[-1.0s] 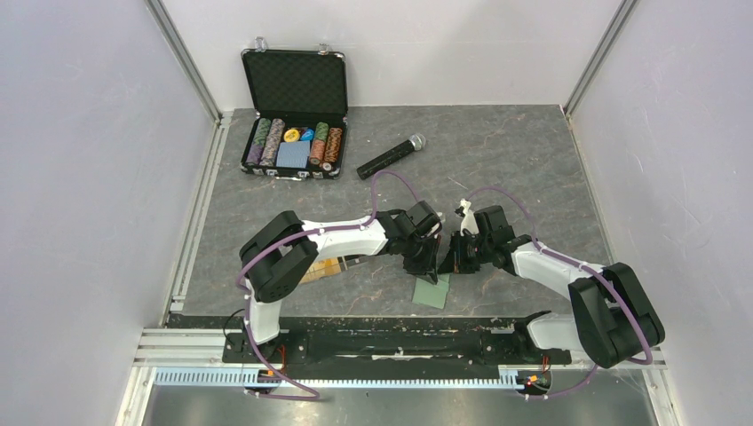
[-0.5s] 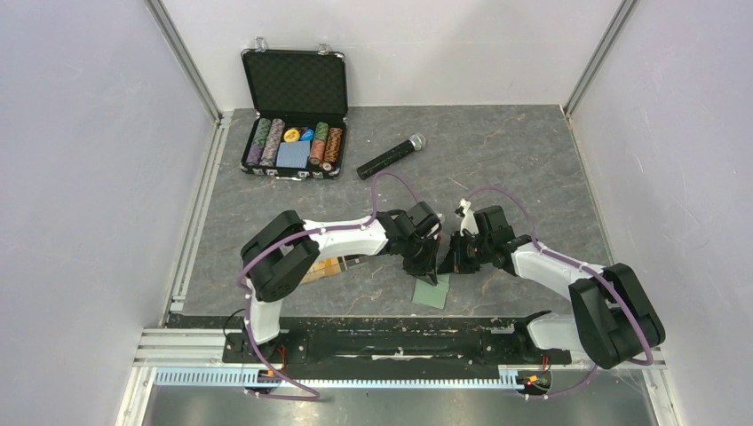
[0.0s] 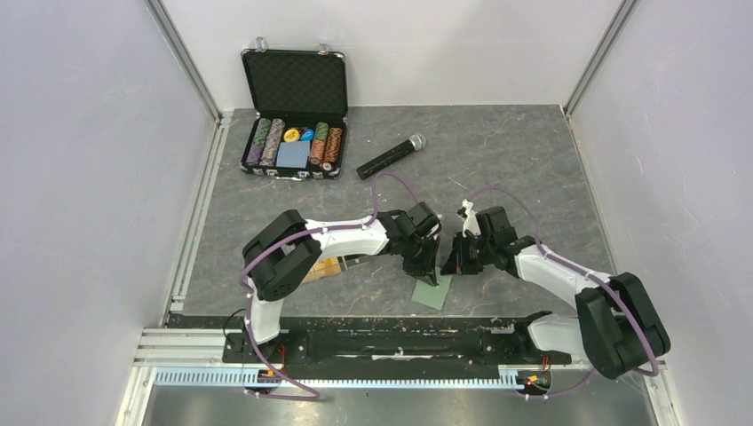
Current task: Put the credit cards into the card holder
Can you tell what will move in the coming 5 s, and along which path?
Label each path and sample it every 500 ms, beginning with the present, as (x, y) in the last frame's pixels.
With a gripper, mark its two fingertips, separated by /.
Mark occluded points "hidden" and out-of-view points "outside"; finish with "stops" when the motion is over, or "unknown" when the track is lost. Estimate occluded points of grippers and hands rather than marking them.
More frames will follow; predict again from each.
robot's left gripper: (435, 284)/(435, 284) (435, 284)/(435, 284) (435, 286)/(435, 286) (436, 285)/(436, 285) (437, 287)/(437, 287) (436, 287)/(436, 287) (428, 282)/(437, 285) (397, 242)/(422, 242) (356, 228)/(376, 218) (327, 228)/(351, 215) (285, 209)/(317, 206)
robot's right gripper: (442, 272)/(442, 272) (444, 272)/(444, 272) (442, 277)/(442, 277) (443, 286)/(443, 286) (441, 289)/(441, 289) (442, 290)/(442, 290) (441, 280)/(442, 280) (430, 252)/(453, 252) (438, 245)/(462, 250) (442, 246)/(468, 249) (479, 220)/(513, 219)

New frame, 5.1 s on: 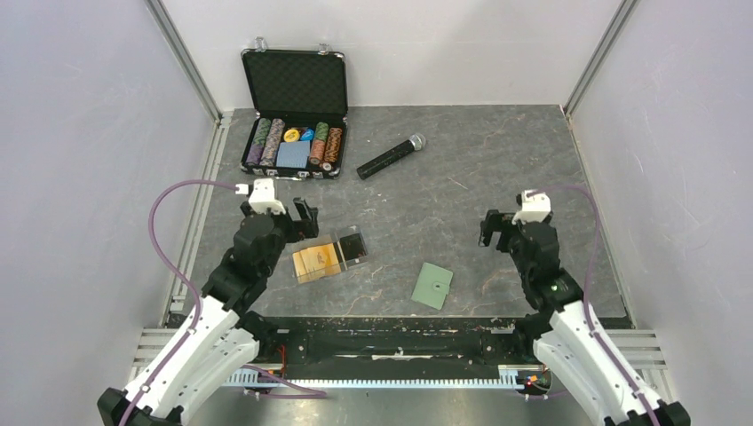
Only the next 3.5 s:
robot's left gripper: (281, 210)/(314, 207) (259, 221)/(292, 221) (267, 208)/(298, 209) (269, 203)/(299, 203) stops
robot's right gripper: (483, 221)/(517, 221) (506, 222)/(542, 226) (521, 198)/(558, 205) (505, 213)/(538, 212) (521, 204)/(557, 208) (519, 202)/(556, 204) (529, 196)/(566, 201) (512, 200)/(547, 202)

